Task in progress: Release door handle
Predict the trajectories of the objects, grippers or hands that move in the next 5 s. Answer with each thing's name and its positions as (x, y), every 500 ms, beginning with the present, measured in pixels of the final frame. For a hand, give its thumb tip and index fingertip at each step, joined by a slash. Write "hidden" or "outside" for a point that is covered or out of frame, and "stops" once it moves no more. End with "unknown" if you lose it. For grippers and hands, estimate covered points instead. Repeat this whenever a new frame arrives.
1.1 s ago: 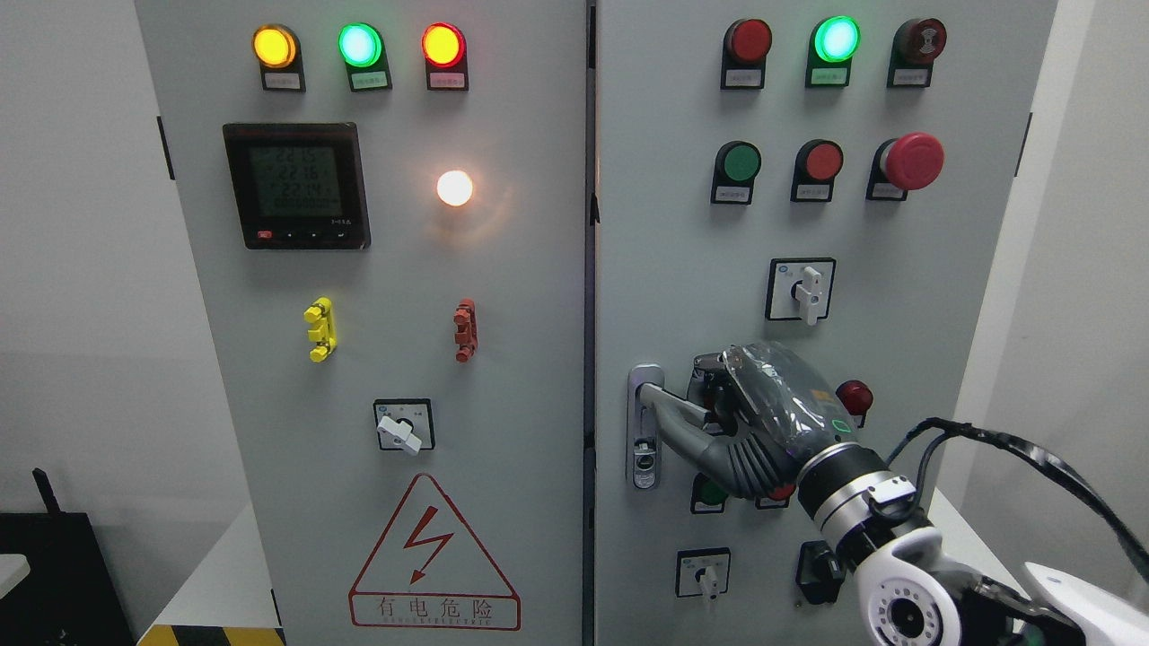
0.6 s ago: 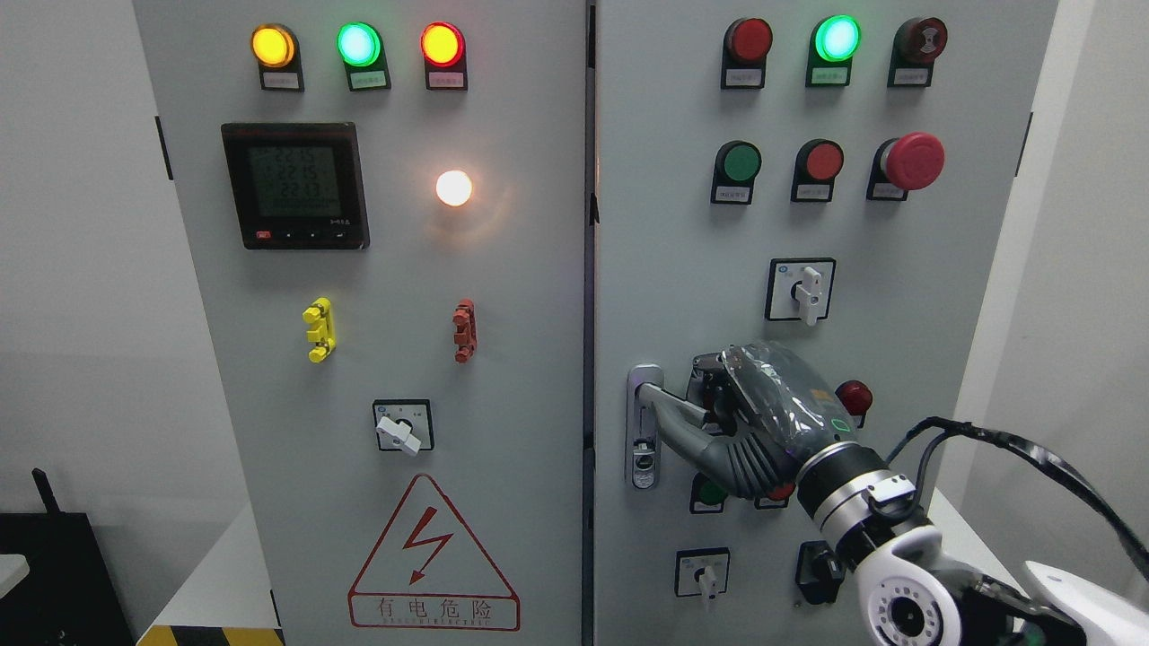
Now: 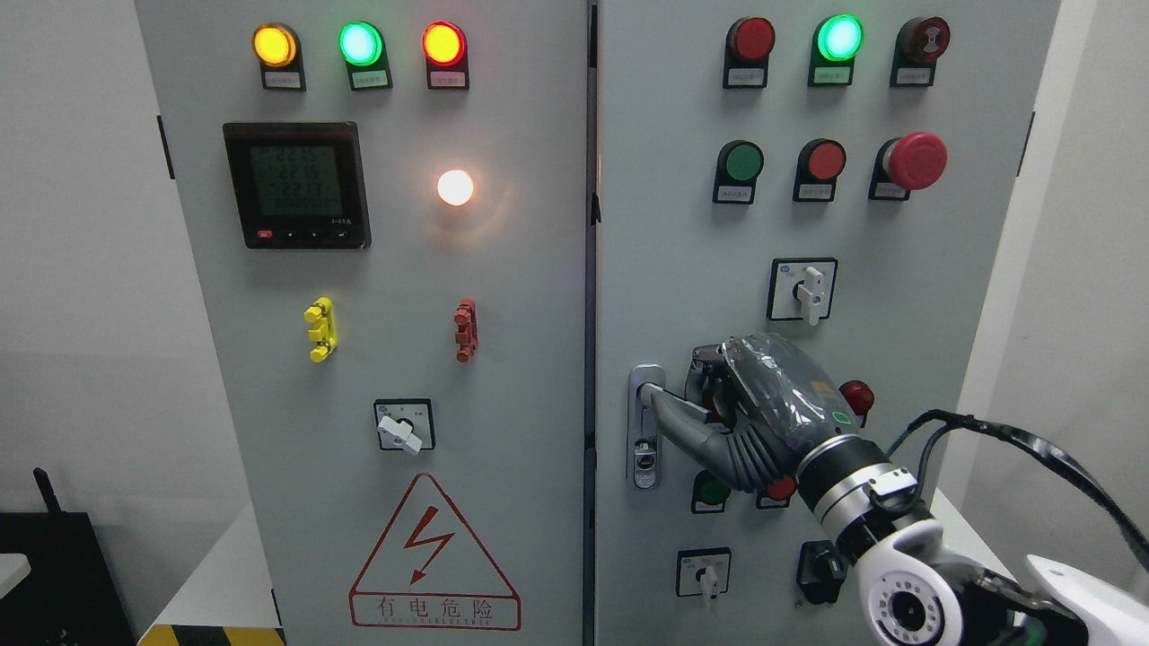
grey cabinet door with buttons and handle: (795, 309) (795, 309) (795, 309) (795, 309) (795, 309) (796, 309) (798, 309) (802, 309) (807, 309) (814, 309) (824, 309)
grey five-fingered robot hand: (644, 391)/(689, 397) (643, 385)/(681, 393) (641, 378)/(673, 390) (635, 373)/(666, 382) (629, 357)/(663, 369) (619, 338)/(653, 351) (617, 314)/(651, 329) (613, 295)/(659, 315) (614, 278)/(668, 304) (607, 281)/(667, 309) (607, 287)/(671, 309)

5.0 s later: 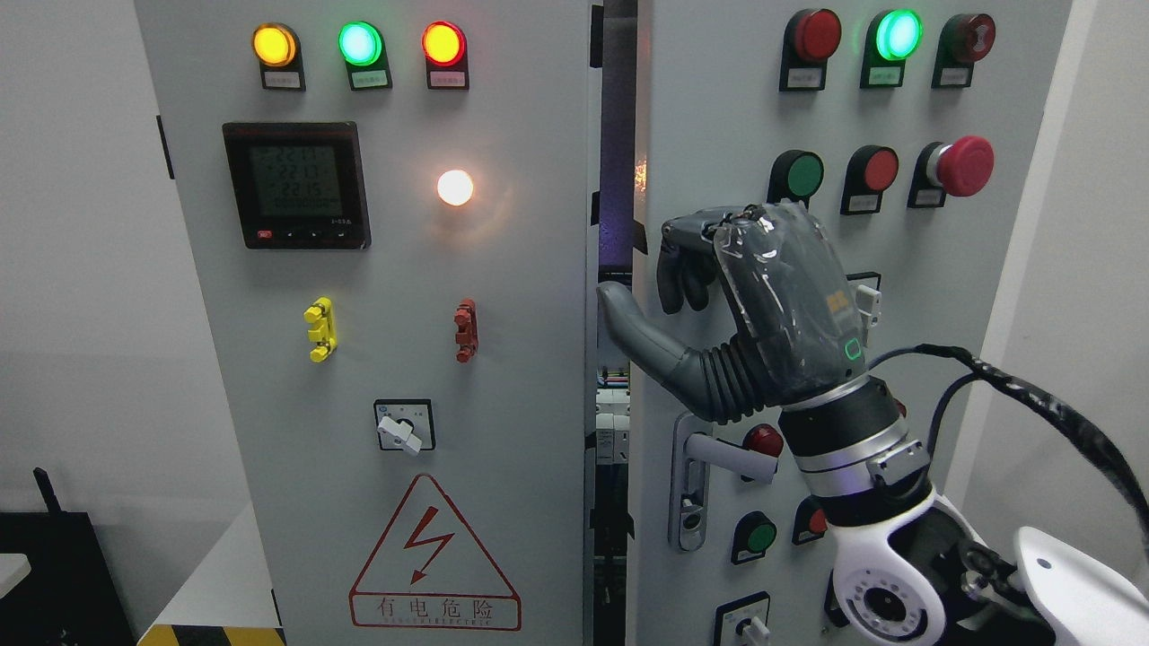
grey cabinet door with buttons and handle: (824, 309) (838, 309) (862, 309) (878, 309) stops
grey five-fingered robot hand: (607, 287)/(671, 309) (625, 312)/(693, 327) (680, 291)/(752, 309) (772, 237)/(847, 263) (922, 258)/(980, 268) (1112, 330)/(1139, 308) outside outside outside outside outside

